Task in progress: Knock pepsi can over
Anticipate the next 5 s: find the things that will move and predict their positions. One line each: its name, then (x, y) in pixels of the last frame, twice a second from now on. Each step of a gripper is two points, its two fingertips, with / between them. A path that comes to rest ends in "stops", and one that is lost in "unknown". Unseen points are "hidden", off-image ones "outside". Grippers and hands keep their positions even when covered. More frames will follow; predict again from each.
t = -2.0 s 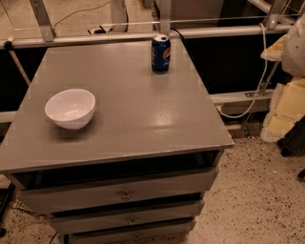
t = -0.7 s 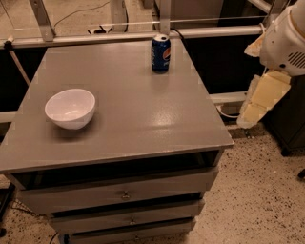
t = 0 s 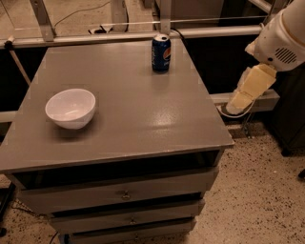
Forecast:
robot gripper with yellow fingers: (232, 111)/(246, 50) (216, 96)/(237, 44) (205, 88)/(230, 41) (197, 82)/(223, 41) (188, 77)/(217, 40) (174, 71)/(201, 39) (160, 64)/(185, 39) (154, 61)/(177, 38) (149, 59)/(171, 36) (146, 58)/(169, 35) (146, 57)/(168, 35)

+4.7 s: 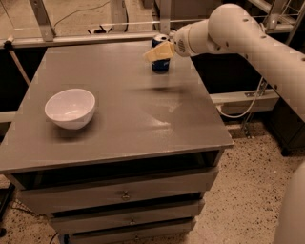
blue pepsi can: (161, 54) (161, 54) (161, 54) (161, 54) (161, 54) (161, 53) (162, 51) (163, 50) (166, 48) (165, 53) (164, 58)
robot gripper with yellow fingers: (145, 57)/(168, 35) (146, 57)/(167, 35) (147, 57)/(167, 36) (148, 57)/(167, 36) (146, 57)/(165, 37) (150, 55)/(160, 44) (152, 53)/(159, 46) (154, 53)/(160, 45) (156, 53)/(162, 45) (155, 59)/(160, 50) (155, 66)/(158, 56)

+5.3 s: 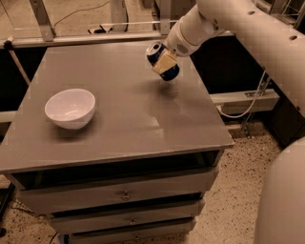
blue pepsi can: (163, 61) (161, 68) (160, 74) (160, 78) (159, 80) (159, 81) (158, 83) stops
robot gripper with yellow fingers: (155, 71)/(157, 60) (157, 78)/(157, 67) (159, 85)/(157, 73) (159, 89)/(157, 77) (159, 92)/(156, 80) (158, 94)/(155, 81) (157, 95)/(154, 82) (156, 97)/(152, 80) (157, 101)/(147, 73) (159, 102)/(144, 66) (163, 101)/(147, 59)

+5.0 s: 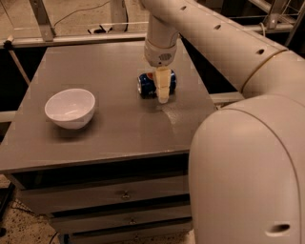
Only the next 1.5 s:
robot gripper with yellow fingers: (163, 101)/(147, 59) (172, 96)/(158, 49) (185, 95)/(176, 45) (202, 97)/(196, 43)

